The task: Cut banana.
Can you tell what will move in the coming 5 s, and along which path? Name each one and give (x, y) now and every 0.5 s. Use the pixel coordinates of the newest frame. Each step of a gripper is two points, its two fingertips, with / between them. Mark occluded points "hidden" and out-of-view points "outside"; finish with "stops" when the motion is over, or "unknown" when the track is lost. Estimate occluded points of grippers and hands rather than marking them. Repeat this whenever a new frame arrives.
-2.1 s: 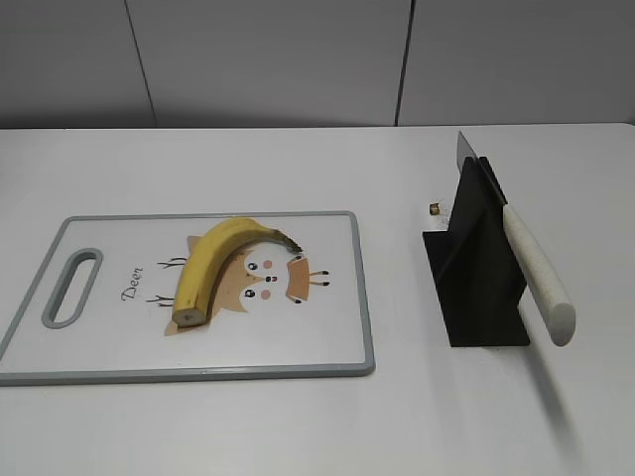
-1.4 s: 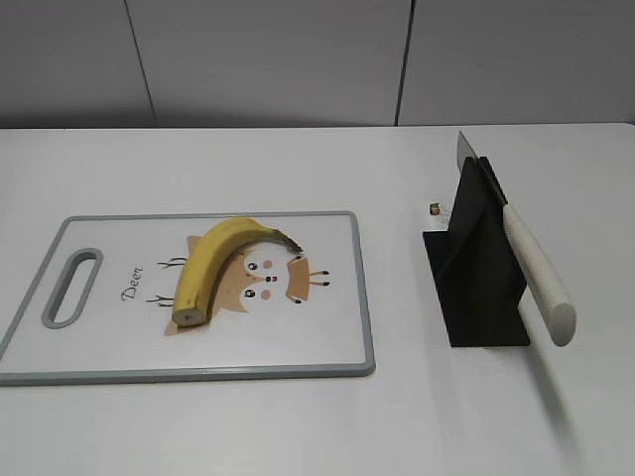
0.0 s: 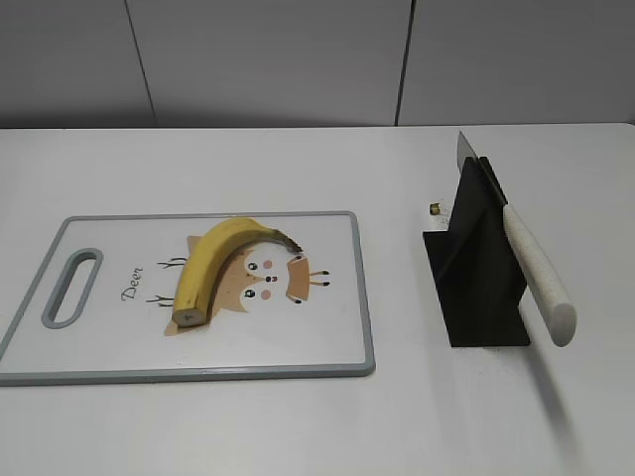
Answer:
white-handled kitchen knife: (518, 240) (518, 240) (518, 240) (518, 240) (518, 240) (518, 240) (519, 239) (520, 237) (527, 224) (534, 173) (542, 110)
robot's right gripper: outside outside (596, 235)/outside (534, 267)/(608, 261) (508, 282)/(577, 276) (506, 304)/(565, 297) (517, 316)/(550, 312) (526, 319)/(547, 317) (533, 298)/(555, 296) (536, 253)/(558, 251) (544, 168)/(568, 166)

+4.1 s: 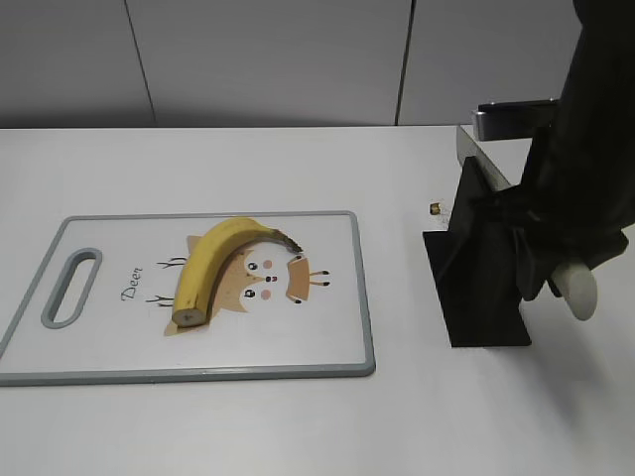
white-handled kitchen knife: (529, 221) (536, 158) (544, 99) (549, 50) (521, 13) (412, 51) (303, 89) (266, 139) (248, 153) (236, 160) (228, 183)
robot's left gripper: outside outside outside outside outside outside (29, 51)/(30, 141) (92, 87)/(88, 162) (121, 125)/(116, 190) (119, 170)/(118, 178) (120, 198)/(120, 198)
robot's right gripper: (531, 286)/(553, 285) (539, 242)/(561, 240) (543, 146)/(566, 144) (557, 103)/(579, 99) (524, 37)/(540, 28) (469, 77)/(476, 64) (415, 127)/(415, 114) (365, 169)/(362, 156) (352, 168)/(350, 155) (337, 178)/(336, 166) (331, 192)/(331, 179)

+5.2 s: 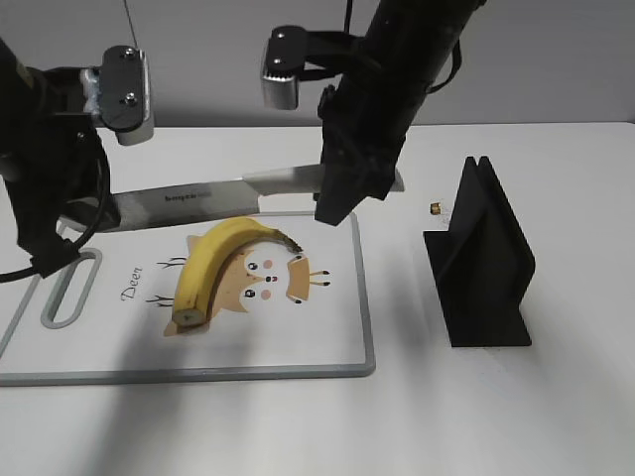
white-handled kitchen knife: (226, 195) (223, 226) (226, 256) (227, 269) (226, 270) (226, 272) (229, 279) (232, 289) (232, 289) (223, 268) (216, 214)
robot's left gripper: (118, 216)/(118, 216) (126, 246)/(126, 247) (134, 280)/(134, 281) (140, 279)/(140, 280) (141, 289)/(141, 290) (143, 293)/(143, 293) (148, 301)/(148, 301) (152, 314)/(152, 314) (151, 310)/(151, 310) (138, 287)/(138, 287) (116, 232)/(116, 232)
robot's right gripper: (327, 214)/(327, 202) (322, 259)/(322, 248) (324, 280)/(324, 268) (324, 282)/(323, 269) (323, 283)/(323, 271) (322, 282)/(322, 269) (326, 300)/(324, 287) (323, 306)/(322, 294) (323, 303)/(322, 291) (320, 283)/(319, 270) (317, 226)/(316, 213)

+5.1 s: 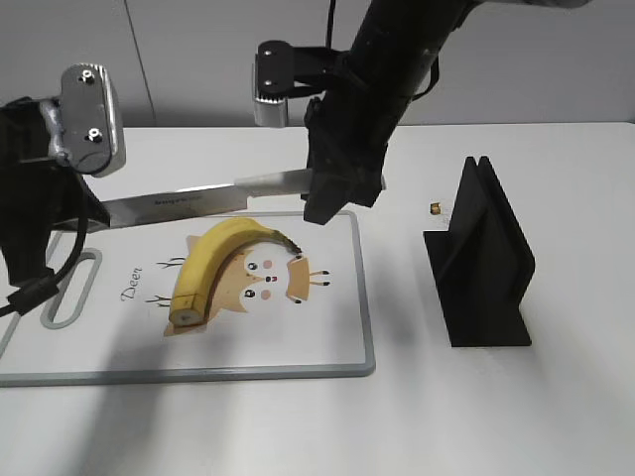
white-handled kitchen knife: (214, 198) (222, 184) (254, 185) (272, 117) (294, 57) (369, 89) (470, 81) (579, 80) (581, 117) (547, 154) (534, 173)
robot's left gripper: (109, 217)/(109, 217) (100, 172)/(103, 205) (71, 100)/(94, 182) outside outside outside stops
robot's right gripper: (317, 211)/(316, 197) (315, 190)/(314, 178) (317, 181)/(317, 169) (305, 116)/(313, 107) (328, 62)/(342, 57) (394, 100)/(411, 96) (491, 98)/(513, 95) (627, 103)/outside (604, 139)/(629, 141) (543, 173)/(566, 173) (531, 183)/(553, 183)

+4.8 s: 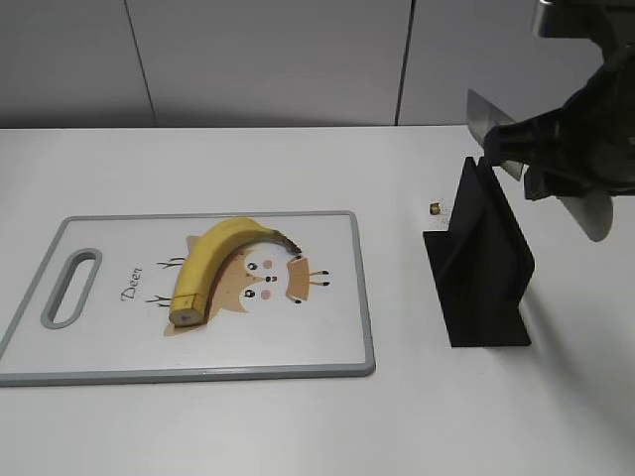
white-handled kitchen knife: (541, 166) (526, 181) (513, 202) (515, 223) (514, 227) stops
robot's right gripper: (537, 181)/(560, 181) (522, 196)/(544, 195) (509, 227)/(530, 226) (515, 251)/(544, 250) (495, 227)/(579, 221) (550, 160)/(633, 132) outside outside outside stops

